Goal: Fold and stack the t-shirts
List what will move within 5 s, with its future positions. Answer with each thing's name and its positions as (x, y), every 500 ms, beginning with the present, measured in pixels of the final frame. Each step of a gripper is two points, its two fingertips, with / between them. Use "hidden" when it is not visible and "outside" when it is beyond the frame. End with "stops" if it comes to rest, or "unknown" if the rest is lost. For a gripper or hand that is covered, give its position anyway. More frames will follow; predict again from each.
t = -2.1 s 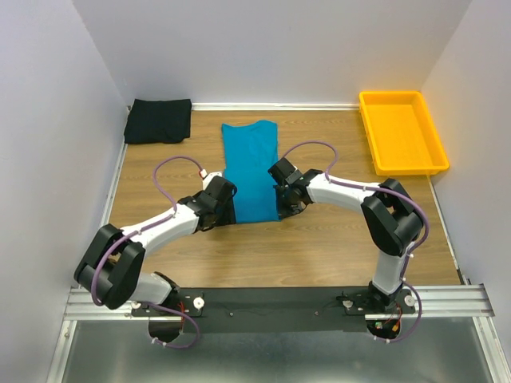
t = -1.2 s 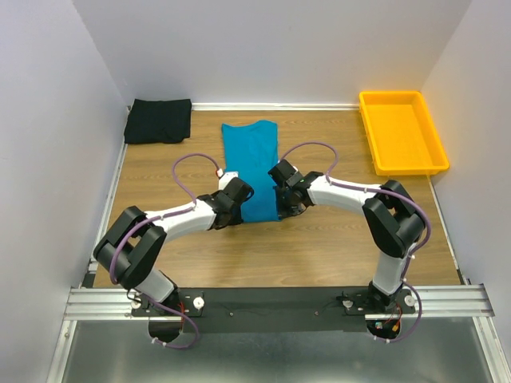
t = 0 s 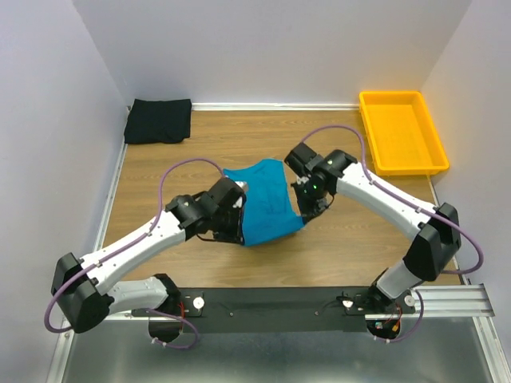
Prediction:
teal t-shirt: (263, 203) (263, 194) (262, 189) (259, 188) (257, 186) (254, 184) (253, 184) (251, 182) stops
robot's left gripper: (243, 242)/(243, 242) (235, 202)/(235, 202) (231, 185)/(231, 185) (225, 179)/(225, 179) (223, 173)/(223, 173) (211, 177)/(223, 174) (218, 169)/(222, 168) (223, 165)/(223, 165) (219, 158)/(227, 156) (237, 186)/(239, 185) (232, 204)/(233, 204)
robot's right gripper: (307, 221)/(307, 221) (295, 181)/(295, 181) (289, 166)/(289, 166) (277, 158)/(277, 158) (275, 161)/(275, 161) (269, 156)/(281, 154) (265, 156)/(272, 154) (251, 156)/(255, 156) (269, 149)/(272, 152) (260, 169)/(263, 171) (269, 185)/(272, 188)

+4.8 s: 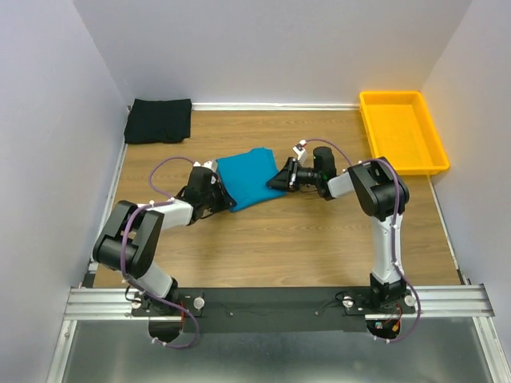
robot's left gripper: (235, 203)/(235, 203) (206, 182)/(224, 176) (159, 182)/(182, 171) (144, 186)/(168, 174) (161, 184)/(185, 176) (183, 173)/(205, 165) (178, 187)/(198, 175) (182, 195)/(201, 184) (199, 197)/(214, 186) (211, 194)/(223, 181) (225, 192)/(233, 182)
robot's right gripper: (267, 185)/(270, 187) (250, 179)/(252, 180) (235, 193)/(238, 195) (227, 190)/(230, 192) (227, 196)/(230, 198) (231, 174)/(241, 170) (227, 208)/(237, 198) (232, 210)/(238, 202) (235, 206)/(235, 206) (232, 199)/(232, 199) (228, 199)/(228, 199)

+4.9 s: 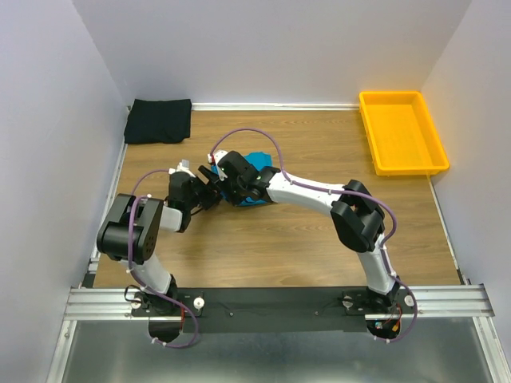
teal t-shirt: (248, 178) (246, 177) (216, 138) (214, 124) (236, 136) (218, 135) (202, 128) (188, 117) (164, 111) (157, 115) (155, 116)
robot's left gripper: (222, 192)/(232, 180) (230, 181)/(230, 181) (209, 128)/(209, 128) (205, 112)/(205, 112) (231, 145)/(231, 145) (198, 137)/(198, 137) (180, 129)/(180, 129) (169, 108)/(169, 108) (136, 107)/(136, 107) (125, 103)/(137, 106) (137, 104)/(153, 105)
robot's right gripper: (228, 198)/(228, 198) (228, 205)/(235, 199) (260, 215)/(279, 201) (265, 215)/(287, 201) (255, 198)/(277, 183) (254, 195)/(275, 180) (250, 192)/(271, 176) (252, 190)/(273, 174) (254, 189)/(274, 174) (254, 190)/(274, 175) (274, 180)/(298, 170)

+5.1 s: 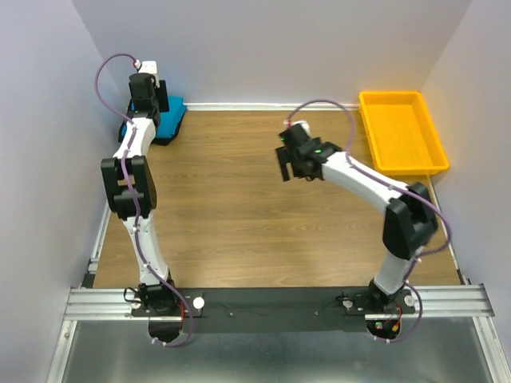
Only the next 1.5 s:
robot's left gripper: (144, 102)/(160, 101) (163, 110)/(189, 105) (99, 174)/(128, 158) (117, 194)/(139, 177)
robot's right gripper: (290, 174)/(315, 167) (377, 144)/(408, 154) (418, 172)/(452, 185) (416, 181)/(449, 193)

